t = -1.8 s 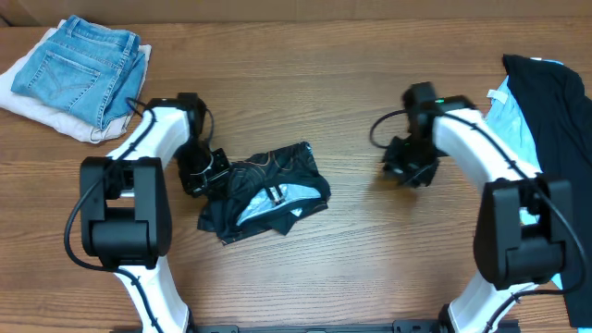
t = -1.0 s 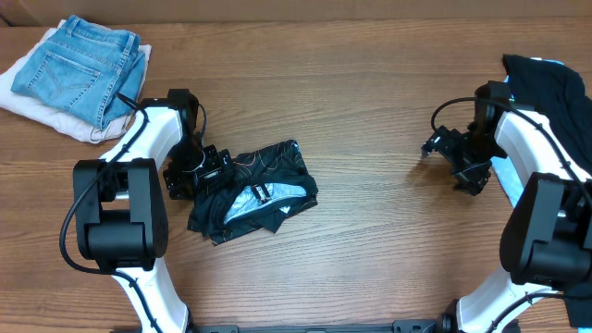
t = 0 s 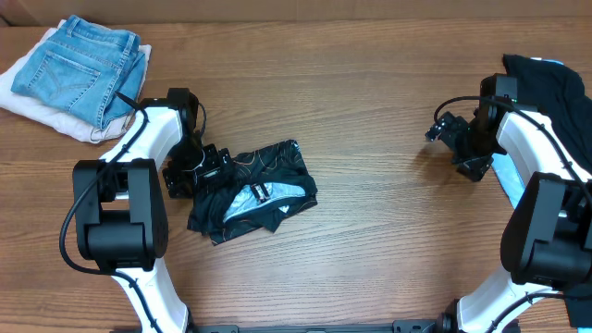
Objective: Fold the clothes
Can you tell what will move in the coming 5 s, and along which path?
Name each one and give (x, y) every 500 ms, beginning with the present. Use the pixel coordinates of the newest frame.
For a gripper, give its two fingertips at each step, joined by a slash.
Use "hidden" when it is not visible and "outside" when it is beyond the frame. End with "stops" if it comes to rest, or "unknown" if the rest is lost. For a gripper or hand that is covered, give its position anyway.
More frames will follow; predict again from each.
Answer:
robot's left gripper: (191, 197)/(229, 179) (193, 192)/(230, 174) (195, 189)/(230, 172) (190, 160)/(230, 147) (199, 159)/(244, 150) (195, 141)/(240, 136) (195, 136)/(220, 133) (198, 135)/(198, 135) (195, 126)/(195, 126) (201, 145)/(201, 145) (206, 167)/(206, 167)

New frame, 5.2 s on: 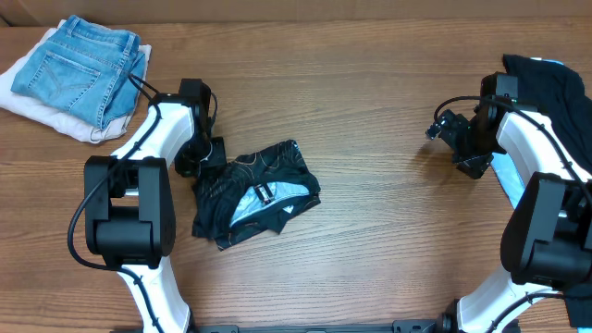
folded black and light-blue jersey: (255, 194) (289, 212) (307, 219) (322, 225) (330, 227) (332, 229) (318, 200) (256, 148) (225, 133) (228, 131) (232, 129)
robot's left gripper: (210, 175)/(210, 175) (242, 204)/(242, 204) (287, 216)/(287, 216) (265, 183)/(298, 183) (292, 192)/(317, 207) (303, 215)/(310, 219) (305, 197)/(305, 198) (223, 145)/(223, 145) (193, 148)/(216, 132) (172, 139)/(200, 125) (194, 136)/(212, 129)

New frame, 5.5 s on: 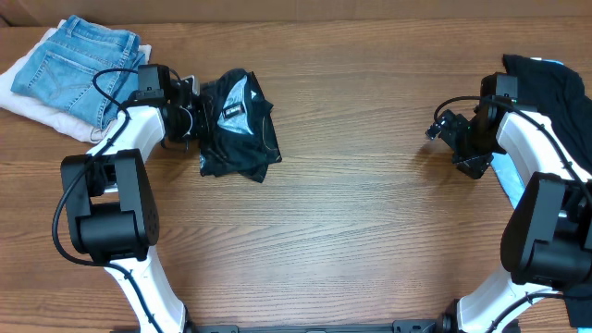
folded black and light-blue jersey: (237, 126) (213, 105) (153, 78) (109, 70) (91, 78) (89, 82) stops
robot's left gripper: (211, 124)/(212, 124) (195, 91)/(196, 91) (137, 38)/(138, 38) (74, 54)/(76, 53) (29, 82)/(48, 74) (24, 88)/(52, 70) (33, 96)/(55, 75) (32, 117)/(40, 99) (31, 127)/(48, 88) (62, 119)/(95, 85) (78, 135)/(113, 108)

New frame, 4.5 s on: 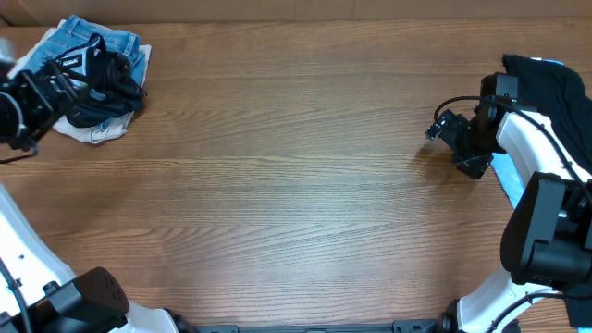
folded black and light-blue jersey: (89, 82) (89, 82) (91, 82) (95, 86) (96, 87) (94, 84) (96, 94) (102, 112) stops
robot's left gripper: (62, 119)/(95, 85) (78, 135)/(113, 108) (67, 138)/(96, 117) (57, 134)/(87, 117) (75, 130)/(94, 119) (77, 112)/(77, 112) (77, 114)/(78, 114) (77, 125)/(91, 104) (38, 84)/(55, 68) (48, 97)/(69, 82) (63, 82)/(78, 72)

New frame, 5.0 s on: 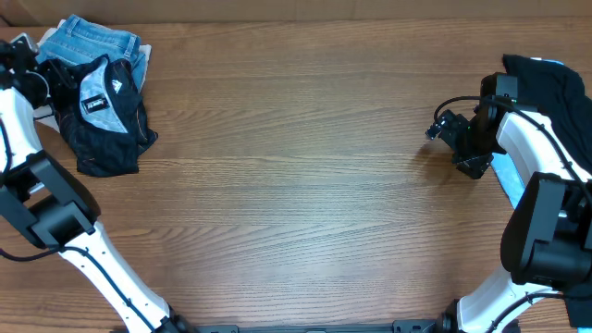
folded black and light-blue jersey: (104, 117) (105, 117) (92, 92) (79, 71) stops
robot's left gripper: (63, 82)/(78, 72) (81, 73)/(81, 73) (63, 17)/(63, 17) (23, 0)/outside (31, 47)/(45, 39) outside (8, 10)/outside (51, 81)/(104, 60) (101, 167)/(177, 189) (153, 261)/(235, 300) (152, 255)/(230, 289)

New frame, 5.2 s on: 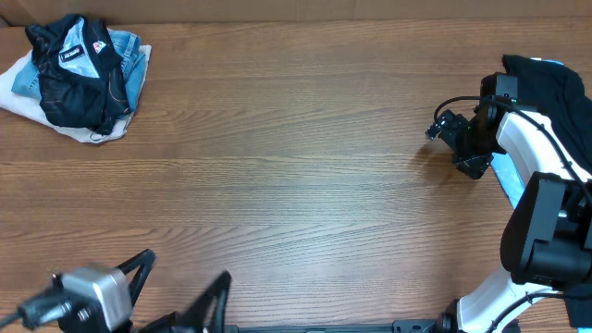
robot's left gripper: (149, 250)/(216, 265) (141, 215)/(201, 237) (159, 176)/(205, 179) (161, 182)/(209, 182) (153, 188)/(201, 186) (159, 197)/(206, 194) stops
robot's right gripper: (427, 139)/(458, 166) (427, 139)/(458, 167) (427, 139)/(458, 167) (427, 139)/(458, 167) (427, 139)/(458, 167) (427, 139)/(458, 167) (427, 139)/(458, 167) (427, 139)/(458, 167) (428, 137)/(459, 165) (467, 107)/(504, 138) (477, 149)/(517, 173)

